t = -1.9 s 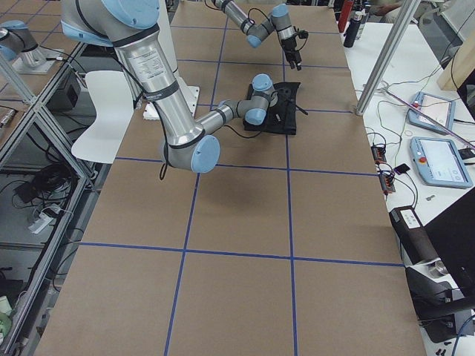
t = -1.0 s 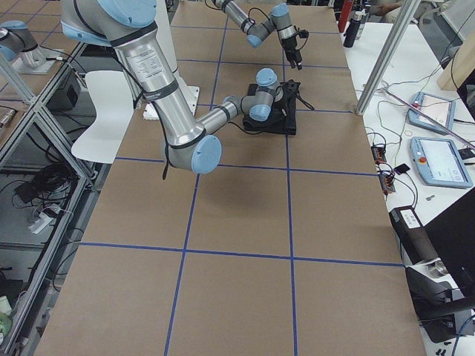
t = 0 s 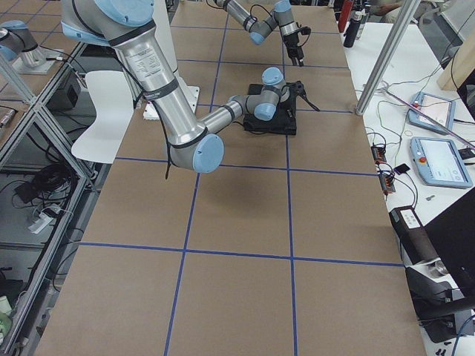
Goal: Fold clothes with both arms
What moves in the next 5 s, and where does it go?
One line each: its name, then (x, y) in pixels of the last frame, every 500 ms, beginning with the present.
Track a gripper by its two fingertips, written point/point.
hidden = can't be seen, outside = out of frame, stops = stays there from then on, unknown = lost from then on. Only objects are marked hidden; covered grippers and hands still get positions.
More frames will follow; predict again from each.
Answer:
robot's left gripper: (294, 66)/(300, 67) (301, 54)/(306, 55) (305, 32)/(309, 36) (308, 14)/(309, 20) (306, 10)/(306, 17) (305, 6)/(304, 14) (301, 1)/(299, 9) outside outside outside outside
robot's right gripper: (289, 112)/(292, 119) (296, 104)/(301, 118) (305, 110)/(309, 126) (302, 130)/(306, 148) (302, 162)/(303, 181) (298, 199)/(303, 221) (280, 219)/(286, 244) (267, 232)/(271, 258) (259, 232)/(260, 258) stops

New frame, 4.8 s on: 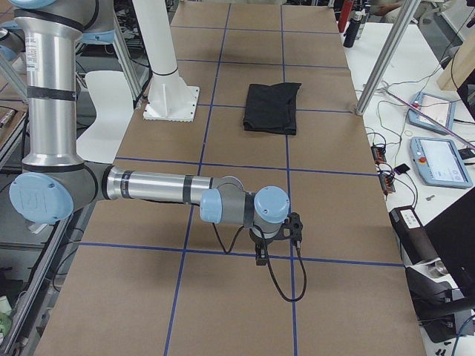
robot's right gripper: (258, 231)/(259, 257) (257, 232)/(258, 259) (261, 228)/(262, 254) (260, 213)/(259, 238) (260, 208)/(259, 233) (256, 209)/(255, 235) stops

